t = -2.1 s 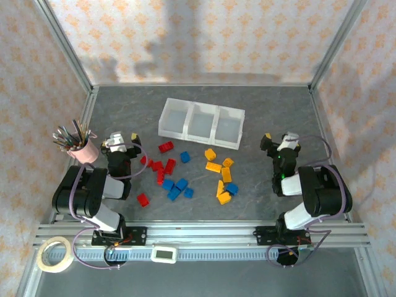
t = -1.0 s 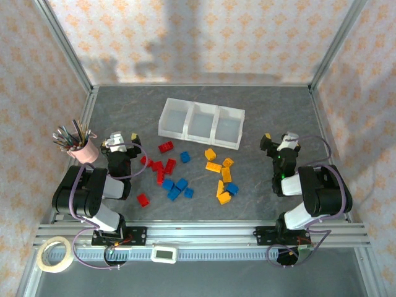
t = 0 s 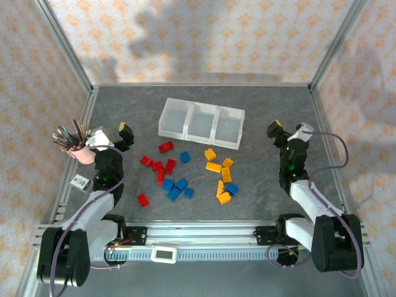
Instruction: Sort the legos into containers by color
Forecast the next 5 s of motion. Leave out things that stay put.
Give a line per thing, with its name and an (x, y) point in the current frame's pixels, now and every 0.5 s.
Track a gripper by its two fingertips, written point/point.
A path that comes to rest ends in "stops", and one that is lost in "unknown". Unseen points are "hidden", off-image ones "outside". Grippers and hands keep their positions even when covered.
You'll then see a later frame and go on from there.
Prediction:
robot's left gripper: (100, 132)/(120, 121) (108, 140)/(123, 127) (140, 147)/(157, 138) (151, 143)/(170, 139) (157, 139)/(176, 138) (166, 145)/(182, 145) (164, 144)/(176, 145) (168, 143)/(173, 143) (165, 145)/(170, 145) (166, 119)/(170, 118) (172, 107)/(173, 107)
robot's right gripper: (280, 120)/(299, 130) (268, 128)/(284, 140) (241, 138)/(259, 145) (216, 147)/(234, 150) (214, 147)/(232, 150) (213, 145)/(231, 148) (212, 146)/(231, 149) (212, 146)/(231, 148) (212, 142)/(230, 145) (206, 135)/(224, 139) (199, 127)/(217, 129)

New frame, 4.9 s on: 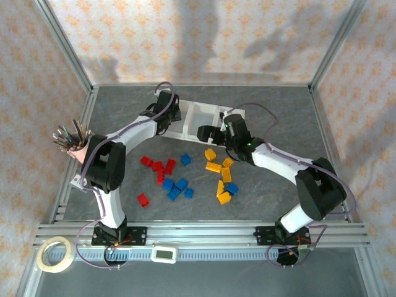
red lego brick: (170, 166) (170, 166) (170, 166) (170, 166) (170, 166) (171, 167) hidden hidden hidden hidden (181, 120)
robot's left gripper: (172, 108)/(173, 107) (172, 110)/(175, 109) (165, 122)/(174, 120) (166, 153)/(179, 151) (166, 160)/(179, 160) (170, 160)/(180, 160) (172, 163)/(178, 163) (169, 153)/(175, 153) (161, 121)/(167, 119) (173, 107)/(178, 106) (173, 107)/(182, 105)
robot's right gripper: (200, 128)/(218, 130) (199, 125)/(217, 126) (203, 132)/(221, 133) (199, 159)/(217, 157) (198, 159)/(216, 158) (198, 159)/(216, 158) (198, 158)/(216, 158) (197, 155)/(216, 154) (198, 134)/(217, 136) (199, 127)/(218, 129) (195, 127)/(214, 127)

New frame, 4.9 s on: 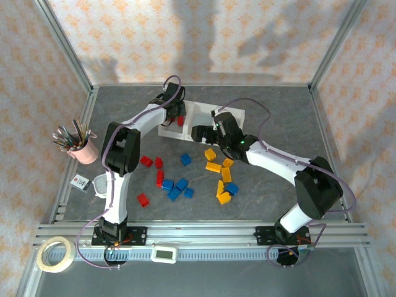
red sloped lego brick: (158, 163) (158, 163) (158, 163) (158, 163) (158, 163) hidden hidden hidden (177, 127) stops
robot's left gripper: (173, 107)/(182, 105) (166, 110)/(176, 107) (152, 141)/(164, 137) (146, 153)/(162, 147) (152, 157)/(163, 153) (158, 160)/(164, 159) (161, 148)/(164, 147) (171, 113)/(175, 112) (175, 115)/(180, 114) (169, 111)/(179, 108) (154, 136)/(164, 132)
robot's right gripper: (195, 127)/(215, 127) (196, 135)/(215, 134) (192, 156)/(210, 152) (186, 164)/(203, 160) (186, 166)/(203, 162) (186, 166)/(203, 162) (184, 159)/(202, 156) (191, 140)/(210, 139) (191, 137)/(210, 136) (191, 136)/(210, 134) (196, 149)/(214, 148)

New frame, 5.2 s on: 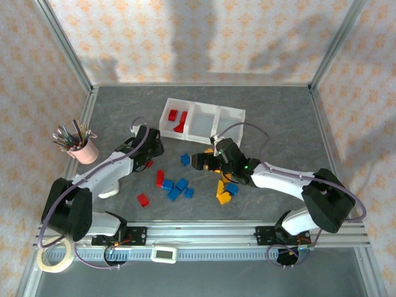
red lego brick: (147, 161) hidden hidden hidden hidden hidden hidden (175, 125) stops
robot's left gripper: (147, 146)/(158, 141) (138, 160)/(153, 151) (146, 159)/(157, 151) (149, 156)/(155, 152) (149, 152)/(154, 149) (162, 124)/(167, 122) (175, 110)/(179, 108) (171, 111)/(180, 109) (165, 107)/(175, 103) (158, 135)/(170, 132) (154, 163)/(168, 159)
robot's right gripper: (193, 155)/(211, 153) (188, 159)/(206, 157) (188, 158)/(206, 156) (189, 158)/(207, 156) (190, 154)/(208, 153) (195, 142)/(213, 142) (201, 136)/(219, 137) (199, 131)/(218, 131) (200, 134)/(219, 133) (198, 144)/(216, 143) (193, 158)/(211, 156)

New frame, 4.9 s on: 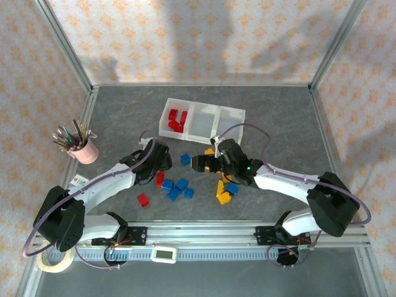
long red lego brick: (160, 179) (160, 179) (160, 179) hidden hidden hidden hidden hidden (174, 118) stops
robot's left gripper: (154, 160)/(167, 156) (155, 174)/(167, 171) (159, 173)/(163, 171) (158, 167)/(163, 166) (167, 132)/(171, 130) (177, 108)/(182, 106) (175, 104)/(181, 102) (165, 104)/(175, 100) (153, 143)/(166, 139) (139, 177)/(153, 168) (136, 196)/(149, 185)
robot's right gripper: (193, 157)/(211, 155) (193, 158)/(210, 156) (192, 158)/(209, 156) (192, 157)/(209, 155) (195, 149)/(213, 148) (202, 135)/(221, 136) (202, 135)/(221, 135) (202, 136)/(222, 135) (194, 157)/(212, 152) (186, 172)/(203, 166) (186, 171)/(203, 166)

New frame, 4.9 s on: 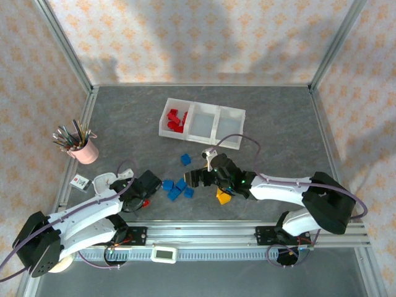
red lego brick: (143, 200) (146, 200) (148, 198) hidden hidden hidden hidden (179, 116) stops
robot's left gripper: (135, 194)/(149, 183) (142, 194)/(152, 187) (145, 192)/(151, 188) (153, 168)/(159, 164) (164, 122)/(170, 118) (172, 101)/(180, 98) (165, 105)/(178, 101) (149, 136)/(168, 129) (145, 158)/(164, 150) stops
robot's right gripper: (186, 171)/(203, 166) (186, 173)/(204, 168) (186, 173)/(204, 168) (193, 156)/(211, 154) (202, 144)/(221, 144) (203, 140)/(223, 141) (198, 139)/(218, 138) (187, 149)/(206, 145) (179, 155)/(194, 150) (179, 155)/(189, 151) (181, 154)/(187, 152)

